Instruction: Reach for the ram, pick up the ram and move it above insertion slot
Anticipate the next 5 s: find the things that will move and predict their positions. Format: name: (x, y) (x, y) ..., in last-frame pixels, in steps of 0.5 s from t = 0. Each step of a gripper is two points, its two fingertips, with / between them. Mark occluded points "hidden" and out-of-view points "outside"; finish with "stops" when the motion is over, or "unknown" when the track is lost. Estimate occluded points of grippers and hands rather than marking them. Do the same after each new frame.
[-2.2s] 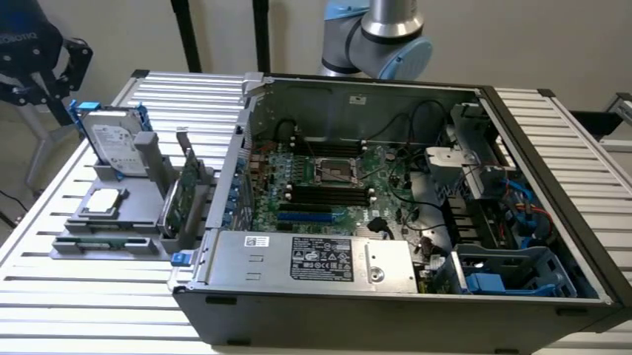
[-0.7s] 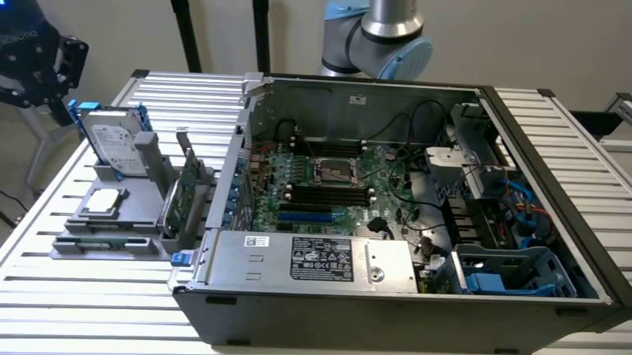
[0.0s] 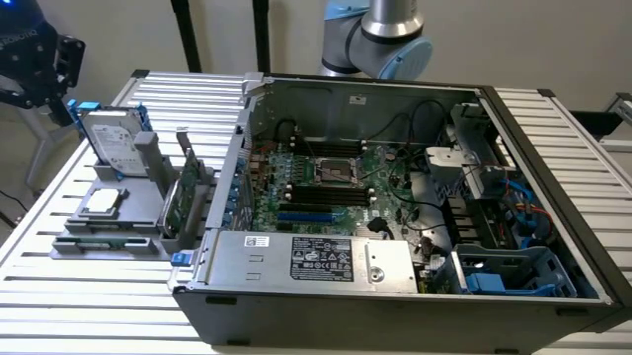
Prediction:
gripper: (66, 124)/(66, 124) (66, 124)/(65, 124) (65, 124)/(65, 124) (65, 124)/(64, 125) (66, 125)/(66, 125) (68, 125)/(68, 126) (70, 126)/(70, 126) (71, 126)/(71, 126) (70, 127)/(70, 127) (66, 133)/(66, 134) (62, 144)/(61, 144)

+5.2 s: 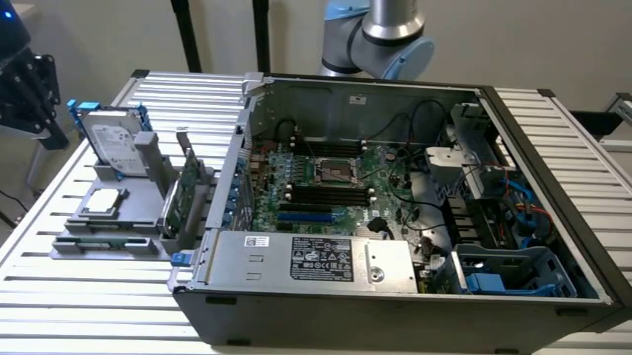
gripper: (61, 148)/(61, 148) (62, 157)/(62, 157) (66, 163)/(63, 167) (71, 164)/(63, 179) (74, 167)/(63, 190) (77, 175)/(65, 198) (79, 182)/(68, 206) (83, 189)/(71, 212) (89, 193)/(78, 216) (94, 197)/(83, 220) (97, 201)/(86, 224)

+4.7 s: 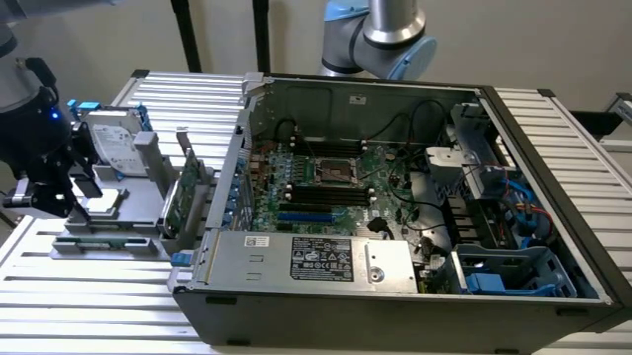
gripper: (95, 199)/(84, 222) (98, 203)/(87, 226) (101, 207)/(90, 230) (104, 211)/(93, 233) (106, 214)/(95, 237) (108, 218)/(98, 241) (111, 222)/(101, 244) (112, 225)/(102, 247) (113, 228)/(103, 251) stops

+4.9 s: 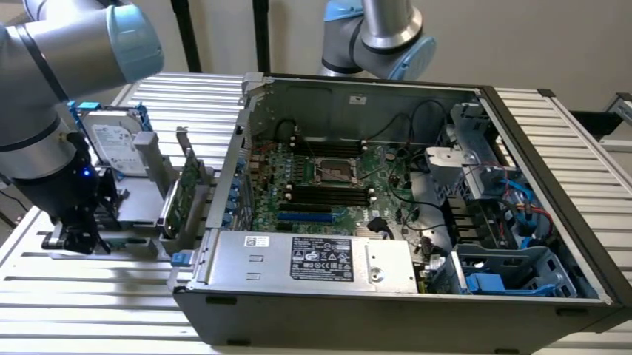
green RAM stick: (104, 244) (104, 244) (104, 244) (104, 244) (104, 244) (103, 243) (102, 242) (101, 241) (96, 235) (89, 226) (89, 217)
gripper: (114, 232)/(104, 254) (114, 233)/(105, 255) (113, 238)/(107, 251) (111, 243)/(110, 246) (111, 243)/(110, 245) (111, 243)/(110, 245) (111, 243)/(110, 245) (110, 242)/(109, 244) (106, 236)/(105, 238) (101, 227)/(100, 230) (98, 218)/(97, 221)

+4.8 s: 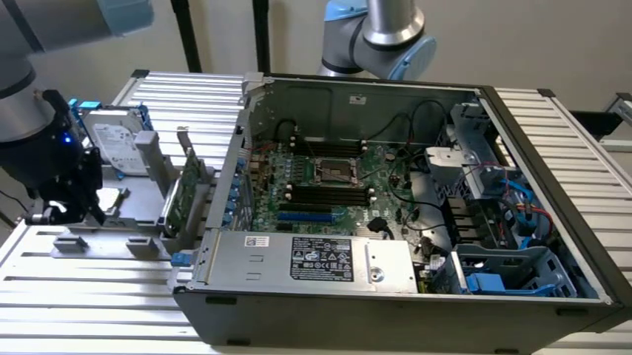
green RAM stick: (86, 220) (94, 212) (103, 203) (113, 191) (122, 180) (137, 168) (149, 157) (166, 152) (186, 151) (207, 150) (219, 150)
gripper: (98, 222)/(97, 224) (100, 213)/(99, 215) (110, 203)/(109, 205) (121, 192)/(120, 195) (133, 181)/(132, 183) (146, 169)/(145, 171) (161, 157)/(160, 159) (179, 152)/(179, 155) (200, 151)/(199, 154) (220, 151)/(220, 153) (241, 150)/(240, 152)

